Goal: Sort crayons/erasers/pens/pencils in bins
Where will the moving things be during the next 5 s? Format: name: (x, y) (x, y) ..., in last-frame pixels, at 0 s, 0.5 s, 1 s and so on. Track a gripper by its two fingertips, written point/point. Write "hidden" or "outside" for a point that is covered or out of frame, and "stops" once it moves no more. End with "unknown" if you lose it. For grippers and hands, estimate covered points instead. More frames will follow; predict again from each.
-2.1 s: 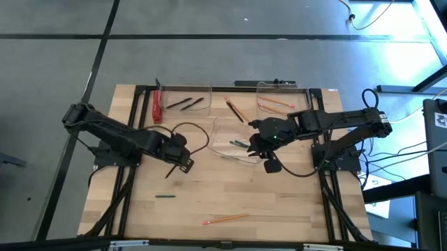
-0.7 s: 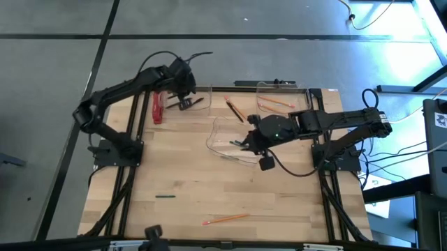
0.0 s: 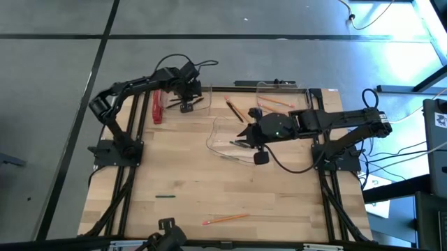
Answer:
robot's left gripper: (192, 99)/(192, 99) (194, 98)/(194, 99) (194, 103)/(194, 104) (194, 102)/(194, 104) (192, 96)/(192, 99) (183, 104)/(185, 107) (183, 139)/(184, 143) (174, 167)/(174, 171) (169, 175)/(168, 180) stops
robot's right gripper: (238, 141)/(237, 137) (238, 139)/(237, 135) (238, 129)/(238, 126) (239, 120)/(240, 116) (239, 120)/(240, 116) (236, 124)/(236, 121) (239, 154)/(239, 154) (225, 190)/(225, 189) (224, 216)/(224, 215) (234, 220)/(232, 214) (237, 224)/(235, 217)

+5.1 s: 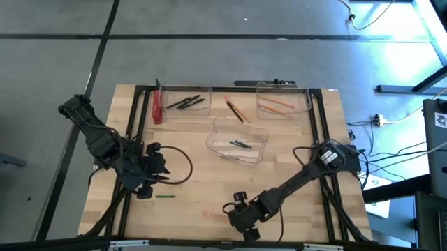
orange pencil: (226, 216) (227, 213) (229, 210) (229, 208) (230, 205) (229, 203) (230, 201) (232, 199) stops
robot's right gripper: (237, 223)/(236, 217) (236, 218)/(236, 212) (239, 211)/(239, 208) (239, 209)/(239, 208) (238, 205)/(238, 205) (238, 207)/(238, 205) (241, 206)/(241, 203) (246, 200)/(247, 198) (247, 201)/(247, 197) (248, 204)/(249, 200) (248, 204)/(249, 200)

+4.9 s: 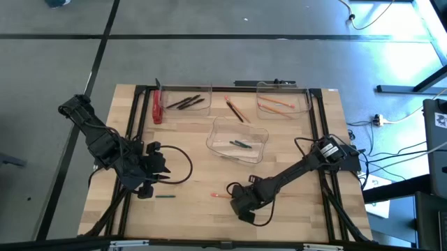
orange pencil: (234, 197) (234, 197) (234, 197) (233, 197) (233, 196) (229, 194) (227, 193) (227, 191) stops
robot's right gripper: (249, 204)/(250, 200) (248, 204)/(249, 199) (246, 202)/(247, 200) (247, 200)/(247, 199) (244, 200)/(245, 199) (241, 201)/(241, 200) (238, 198)/(238, 197) (234, 195)/(235, 193) (235, 194)/(236, 187) (237, 194)/(237, 187) (237, 190)/(237, 190)

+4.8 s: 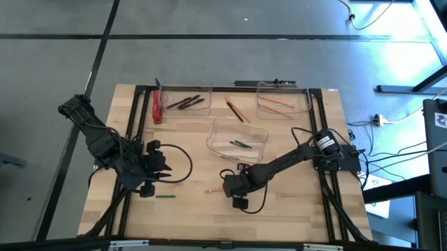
robot's right gripper: (237, 191)/(237, 189) (237, 191)/(237, 190) (234, 192)/(234, 191) (233, 192)/(233, 191) (229, 194)/(230, 189) (206, 186)/(206, 180) (204, 186)/(204, 181) (204, 189)/(204, 183) stops

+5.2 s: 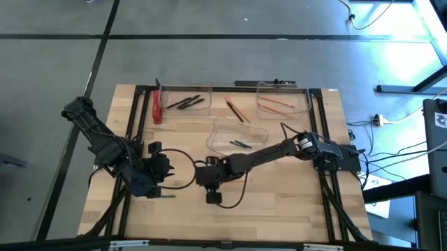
orange pencil: (223, 183) (223, 175) (231, 153) (246, 117) (262, 95) (274, 86) (275, 92) (276, 97) (277, 102) (277, 106) (277, 108)
robot's left gripper: (174, 169)/(174, 174) (174, 169)/(174, 174) (173, 171)/(173, 175) (177, 161)/(178, 166) (182, 153)/(183, 158) (184, 146)/(185, 150) (185, 142)/(187, 146) (189, 143)/(190, 146) (190, 143)/(192, 147) (190, 145)/(191, 149) (169, 168)/(170, 171)
robot's right gripper: (205, 185)/(205, 184) (207, 178)/(207, 176) (216, 152)/(216, 151) (237, 115)/(237, 113) (247, 91)/(248, 90) (255, 83)/(256, 82) (273, 91)/(273, 90) (269, 100)/(269, 98) (265, 99)/(265, 98) (268, 96)/(269, 92) (258, 96)/(259, 91)

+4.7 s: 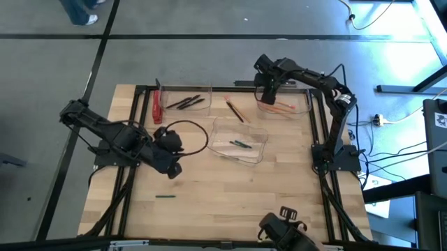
green crayon: (166, 197) (166, 197) (166, 197) (166, 197) (166, 197) (166, 197) (166, 196) (168, 198) (182, 187) (207, 160) (227, 134)
robot's left gripper: (184, 151)/(186, 154) (162, 176)/(163, 180) (164, 191)/(164, 195) (164, 193)/(164, 196) (167, 195)/(167, 198) (166, 194)/(166, 197) (166, 194)/(166, 195) (167, 197)/(167, 198) (183, 192)/(183, 193) (207, 154)/(207, 155) (230, 137)/(230, 138)
robot's right gripper: (268, 93)/(270, 88) (253, 105)/(252, 99) (246, 138)/(243, 132) (245, 146)/(242, 139) (245, 146)/(242, 139) (245, 146)/(242, 139) (245, 146)/(242, 139) (245, 146)/(242, 139) (245, 146)/(242, 139) (247, 146)/(243, 139) (249, 147)/(245, 140)

